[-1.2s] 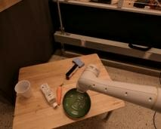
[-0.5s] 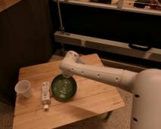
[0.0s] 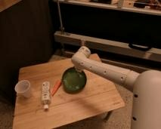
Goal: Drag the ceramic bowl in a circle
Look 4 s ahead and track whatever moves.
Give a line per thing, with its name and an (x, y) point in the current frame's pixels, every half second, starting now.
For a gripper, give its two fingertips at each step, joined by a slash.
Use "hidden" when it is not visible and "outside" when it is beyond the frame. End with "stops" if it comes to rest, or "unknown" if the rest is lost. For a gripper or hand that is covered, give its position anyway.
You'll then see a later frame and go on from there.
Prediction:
green ceramic bowl: (74, 80) (85, 86) (95, 92) (90, 98) (74, 99) (70, 92) (75, 82) (86, 76) (98, 79)
robot's right gripper: (82, 69)/(82, 70) (98, 73)/(98, 74) (105, 80)/(105, 81) (94, 85)/(94, 86) (74, 85)/(74, 86) (69, 78)/(69, 79) (79, 67)/(79, 68) (93, 64)/(92, 65) (106, 71)/(105, 71)

